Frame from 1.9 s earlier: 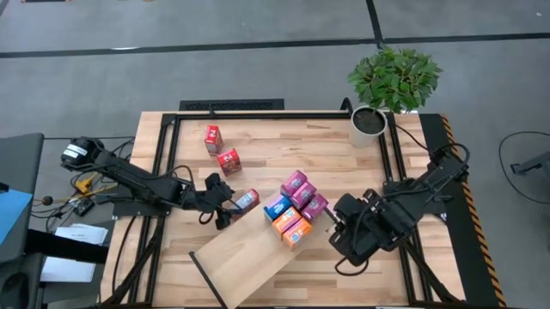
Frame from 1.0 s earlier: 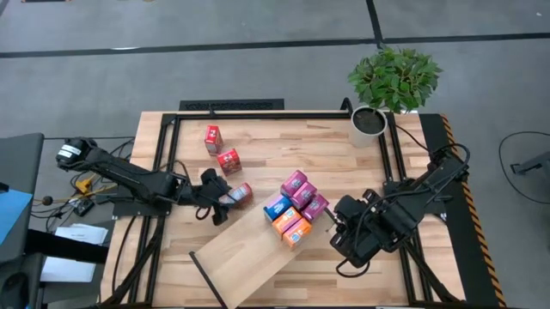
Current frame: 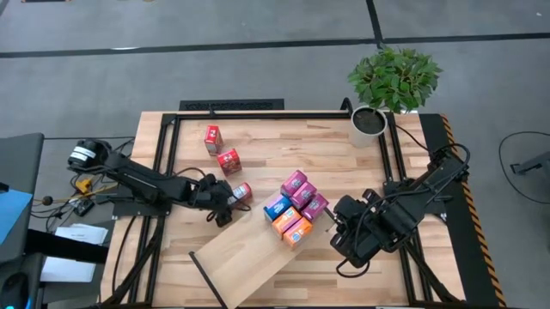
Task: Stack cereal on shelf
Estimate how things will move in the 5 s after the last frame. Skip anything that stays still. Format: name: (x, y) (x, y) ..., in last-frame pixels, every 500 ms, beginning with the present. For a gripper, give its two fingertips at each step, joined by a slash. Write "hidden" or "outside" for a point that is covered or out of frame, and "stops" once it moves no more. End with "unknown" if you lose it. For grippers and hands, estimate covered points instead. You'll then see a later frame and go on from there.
red cereal box: (237, 197) (237, 198) (223, 184) (220, 179) (236, 199) (231, 201) (221, 184) (184, 165) (176, 165) stops
robot's left gripper: (227, 193)/(234, 207) (230, 199)/(233, 205) (216, 187)/(219, 193) (212, 169)/(210, 178) (233, 193)/(229, 206) (236, 192)/(233, 204) (221, 174)/(219, 186) (176, 156)/(173, 172) (169, 155)/(166, 171) (169, 155)/(166, 171) (176, 159)/(173, 174)
robot's right gripper: (337, 221)/(344, 211) (335, 220)/(342, 210) (323, 219)/(329, 207) (300, 199)/(303, 183) (286, 198)/(289, 178) (268, 207)/(270, 181) (243, 203)/(245, 178) (221, 184)/(225, 156) (208, 183)/(212, 153) (207, 182)/(211, 148) (207, 179)/(211, 146)

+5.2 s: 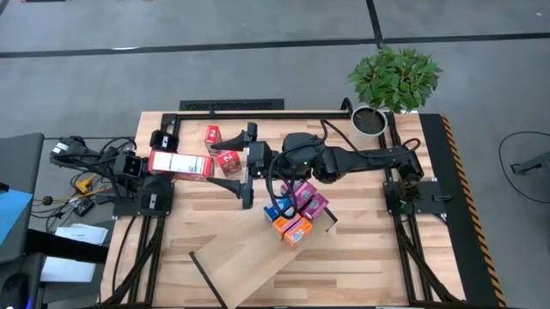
red cereal box: (181, 166) (183, 164) (185, 164) (186, 164) (188, 164) (205, 164) (226, 165) (235, 172) (236, 175) stops
robot's left gripper: (176, 157)/(173, 173) (182, 156)/(179, 172) (180, 156)/(177, 172) (181, 156)/(177, 172) (182, 157)/(179, 172) (211, 173)/(203, 191) (209, 194)/(198, 209) (201, 173)/(193, 191) (206, 165)/(202, 186) (223, 167)/(220, 187) (237, 168)/(236, 187)
robot's right gripper: (207, 180)/(211, 147) (202, 188)/(205, 156) (201, 185)/(204, 156) (202, 181)/(204, 159) (202, 177)/(204, 164) (210, 180)/(211, 168) (241, 176)/(242, 164) (253, 179)/(253, 169) (249, 179)/(249, 169) (247, 184)/(246, 174) (248, 184)/(247, 174)

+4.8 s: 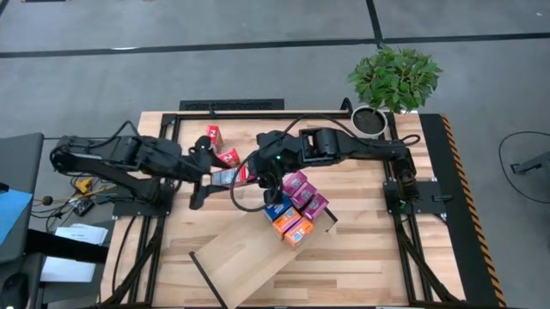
red cereal box: (235, 177) (235, 178) (236, 176) (235, 177) (240, 217) (247, 229) (250, 240) (251, 246) (254, 252) (261, 263) (261, 263)
robot's left gripper: (232, 168)/(231, 188) (237, 168)/(236, 185) (238, 170)/(238, 181) (230, 175)/(229, 186) (236, 214)/(234, 225) (240, 228)/(240, 239) (250, 240)/(250, 251) (244, 239)/(243, 251) (246, 236)/(243, 255) (234, 226)/(234, 245) (227, 200)/(225, 221)
robot's right gripper: (247, 183)/(246, 172) (251, 185)/(249, 174) (251, 185)/(249, 171) (279, 175)/(276, 153) (314, 161)/(311, 137) (311, 163)/(309, 139) (311, 162)/(310, 139) (310, 161)/(308, 137) (309, 164)/(308, 141) (311, 166)/(310, 143) (315, 200)/(313, 179)

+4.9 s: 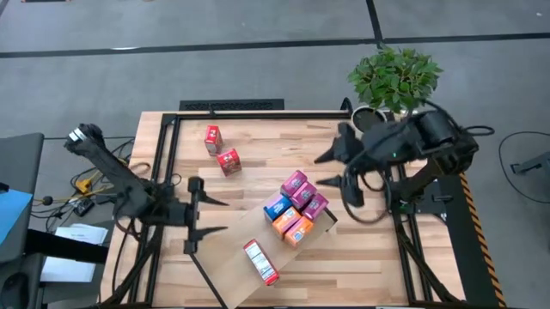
robot's left gripper: (229, 206)/(228, 227) (223, 182)/(223, 204) (224, 189)/(223, 209) (223, 194)/(221, 214) (223, 198)/(220, 217) (222, 202)/(218, 221) (221, 207)/(216, 226) (220, 210)/(215, 228) (224, 218)/(219, 236) (240, 221)/(238, 239) (247, 248)/(242, 265)
robot's right gripper: (314, 187)/(313, 166) (314, 260)/(317, 238) (293, 299)/(301, 279) (273, 291)/(283, 274) (265, 280)/(275, 264) outside outside outside/(275, 299) outside/(289, 286) outside/(286, 292) (267, 304)/(280, 284)

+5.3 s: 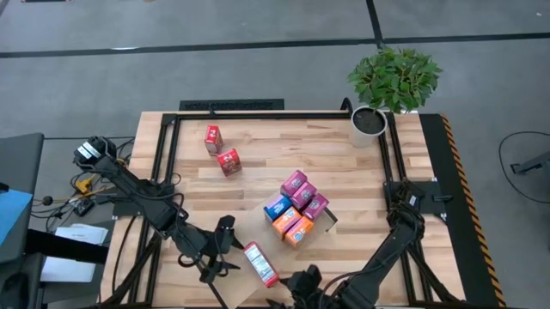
red cereal box: (261, 264) (261, 264) (262, 265) (262, 266) (261, 268) (262, 273) (270, 266) (281, 220) (284, 142) (285, 138) (286, 133)
robot's left gripper: (245, 250)/(240, 268) (245, 250)/(241, 267) (246, 250)/(241, 267) (247, 251)/(242, 268) (247, 253)/(242, 270) (248, 254)/(242, 272) (234, 242)/(227, 260) (221, 230)/(212, 248) (214, 219)/(205, 237) (229, 185)/(228, 202) (254, 151)/(254, 170)
robot's right gripper: (266, 298)/(279, 278) (269, 296)/(281, 274) (265, 285)/(278, 264) (262, 280)/(274, 260) (265, 281)/(272, 268) (264, 283)/(269, 273) (279, 285)/(283, 274) (288, 219)/(293, 208) (291, 153)/(297, 145) (298, 131)/(301, 121) (297, 134)/(298, 122)

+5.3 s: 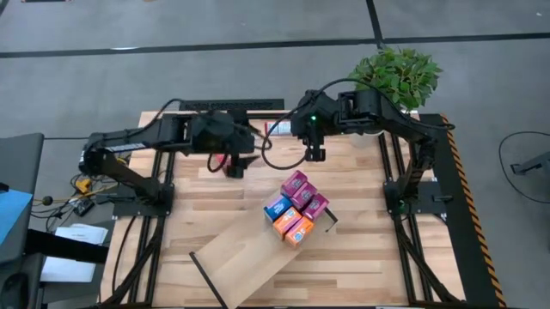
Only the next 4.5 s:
red cereal box: (286, 130) (283, 123) (280, 125) (278, 129) (278, 131) (278, 131) (276, 132) (273, 136) stops
robot's left gripper: (261, 131)/(260, 154) (265, 115)/(264, 138) (267, 107)/(268, 130) (272, 114)/(272, 136) (271, 119)/(270, 136) (271, 121)/(271, 135) (271, 119)/(270, 139) (268, 124)/(266, 143) (269, 127)/(268, 142) (269, 129)/(268, 142)
robot's right gripper: (297, 133)/(297, 122) (292, 127)/(293, 116) (291, 128)/(292, 117) (288, 135)/(289, 123) (289, 136)/(289, 124) (289, 135)/(289, 124) (288, 137)/(288, 126) (281, 139)/(281, 128) stops

